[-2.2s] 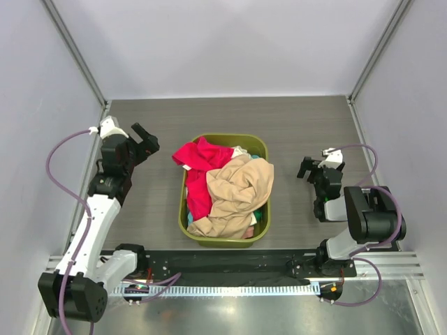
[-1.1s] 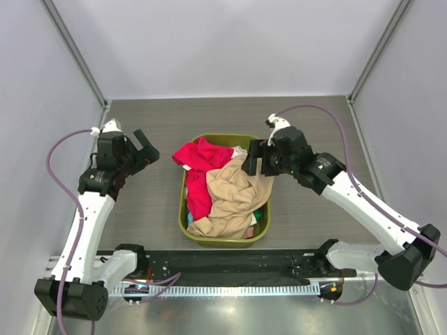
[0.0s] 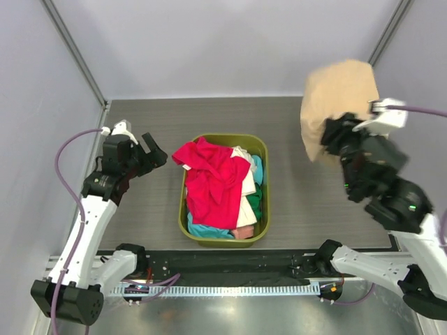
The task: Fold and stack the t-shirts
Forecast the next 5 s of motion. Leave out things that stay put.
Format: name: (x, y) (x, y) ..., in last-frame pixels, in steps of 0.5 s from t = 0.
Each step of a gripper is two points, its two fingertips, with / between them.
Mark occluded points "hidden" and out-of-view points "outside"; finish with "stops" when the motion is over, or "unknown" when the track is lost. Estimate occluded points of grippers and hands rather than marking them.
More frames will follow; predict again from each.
tan t-shirt: (339, 110) (326, 180) (325, 185) (325, 185) (325, 185) (325, 185) (325, 185) (325, 185) (325, 185) (325, 185) (312, 170)
green bin of clothes: (225, 190) (225, 190) (205, 178) (183, 164) (144, 135) (130, 124) (124, 120) (116, 115) stops
robot's left gripper: (146, 164)/(166, 155) (178, 174)/(189, 171) (179, 172)/(180, 172) (139, 165)/(166, 158) (116, 188)/(143, 178) (131, 178)/(157, 168) (172, 161)/(194, 152) (136, 154)/(154, 140) (149, 148)/(171, 136) (136, 164)/(162, 156) (139, 168)/(165, 162)
robot's right gripper: (322, 118)/(337, 122) (267, 166)/(294, 166) (251, 186)/(267, 185) (225, 165)/(227, 165) (156, 118)/(172, 125) (177, 109)/(192, 116) (246, 105)/(264, 112) (265, 131)/(285, 139) (291, 169)/(313, 178) (336, 151)/(354, 165) (340, 156)/(345, 159)

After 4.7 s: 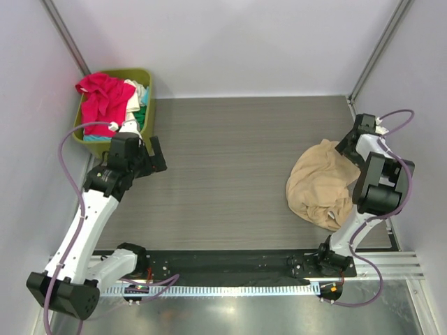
tan t-shirt: (325, 185) (305, 162) (290, 148) (292, 158) (293, 163) (293, 163) (293, 163) (293, 163) (293, 163) (284, 151) (275, 138)
robot's right gripper: (342, 155)/(360, 169) (325, 149)/(325, 150) (305, 99)/(305, 100) (318, 168)/(335, 185) (315, 159)/(332, 174) (331, 163)/(339, 173) (330, 165)/(333, 169) (329, 165)/(336, 173) (329, 169)/(335, 176) (323, 168)/(323, 168) (285, 61)/(285, 61)

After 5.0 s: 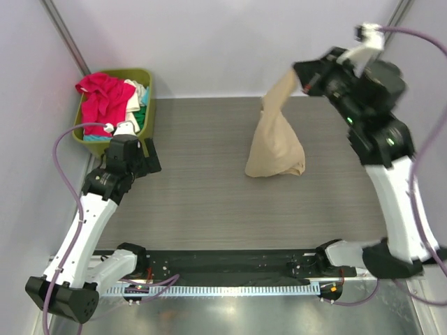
tan t-shirt: (275, 138) (279, 159) (281, 168) (281, 168) (281, 167) (281, 166) (281, 167) (281, 167) (281, 167) (282, 166) (259, 148)
robot's left gripper: (130, 167)/(156, 161) (165, 158)/(189, 155) (216, 160)/(235, 155) (238, 152)/(252, 145) (252, 154)/(252, 154) (209, 105)/(209, 105) (216, 138)/(233, 132) (235, 157)/(248, 151) (248, 159)/(259, 153) (252, 150)/(253, 150) (218, 118)/(218, 118)
robot's right gripper: (294, 65)/(294, 65) (334, 170)/(334, 170) (323, 173)/(323, 173) (322, 175)/(322, 175) (321, 174)/(321, 174) (325, 146)/(325, 146) (330, 142)/(330, 142) (326, 155)/(326, 155) (326, 154)/(326, 154) (325, 155)/(325, 155) (324, 139)/(324, 139)

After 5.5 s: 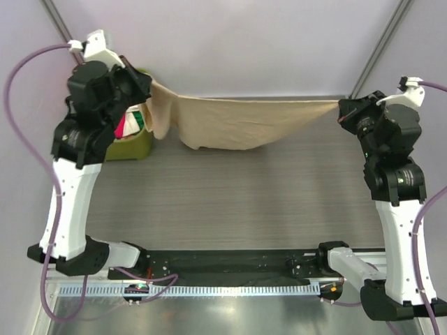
tan t-shirt: (225, 120) (203, 157) (181, 216) (171, 255) (171, 255) (171, 255) (171, 255) (171, 255) (169, 256) (180, 249) (214, 229)
robot's left gripper: (149, 76)/(149, 76) (93, 78)/(93, 78) (173, 48)/(176, 48) (169, 127)/(191, 122) (123, 155)/(150, 148) (116, 168)/(144, 159) (115, 169)/(142, 160) (115, 169)/(143, 160) (115, 169)/(143, 160) (116, 169)/(143, 161) (125, 167)/(152, 159)
robot's right gripper: (343, 100)/(343, 100) (394, 101)/(394, 101) (355, 98)/(355, 98) (251, 155)/(270, 158) (207, 264)/(217, 253) (200, 303)/(206, 292) (202, 301)/(211, 289) (205, 298)/(213, 289) (201, 304)/(205, 300) (210, 274)/(210, 274) (284, 171)/(284, 171)

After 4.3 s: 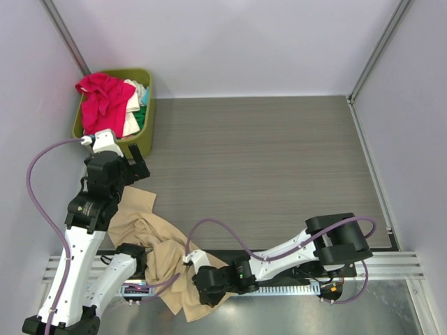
tan t-shirt: (168, 256) (203, 236) (225, 223) (227, 221) (227, 221) (227, 221) (224, 201) (202, 179) (209, 189) (252, 187) (251, 191)
robot's left gripper: (115, 169)/(143, 161) (121, 166)/(148, 158) (140, 165)/(164, 157) (182, 149)/(201, 144) (197, 148)/(208, 145) (208, 152)/(208, 152) (181, 115)/(181, 115) (110, 127)/(110, 127) (90, 86)/(90, 86) (185, 69)/(186, 69) (174, 108)/(193, 101)
robot's right gripper: (202, 300)/(202, 300) (249, 192)/(249, 192) (310, 166)/(310, 166) (301, 166)/(301, 166) (300, 167)/(300, 167) (299, 169)/(299, 169) (302, 141)/(302, 141) (344, 158)/(344, 158) (392, 120)/(392, 120) (326, 116)/(326, 116) (306, 121)/(322, 131)

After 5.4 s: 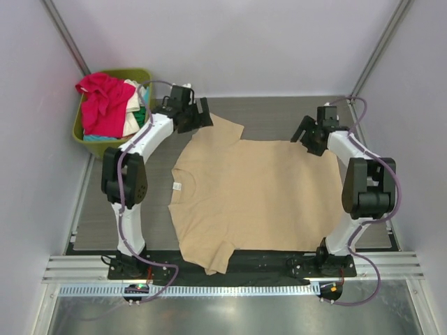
tan t-shirt: (251, 193) (250, 185) (248, 169) (250, 160) (250, 160) (250, 160) (250, 160) (250, 160) (250, 158) (249, 152) (247, 147)
robot's left gripper: (192, 129)/(211, 124) (191, 145)/(210, 140) (182, 123)/(200, 116) (167, 126)/(189, 118) (185, 206)/(206, 205) (201, 224)/(218, 226) (212, 230)/(215, 231) (208, 227)/(208, 227) (204, 221)/(204, 221) (202, 188)/(202, 188) (198, 143)/(198, 143)
robot's right gripper: (292, 141)/(307, 151) (286, 144)/(301, 153) (279, 119)/(293, 127) (281, 109)/(296, 118) (303, 135)/(321, 147) (319, 159)/(337, 177) (331, 184)/(343, 205) (329, 194)/(334, 203) (328, 192)/(328, 192) (333, 185)/(333, 185) (330, 161)/(330, 161)

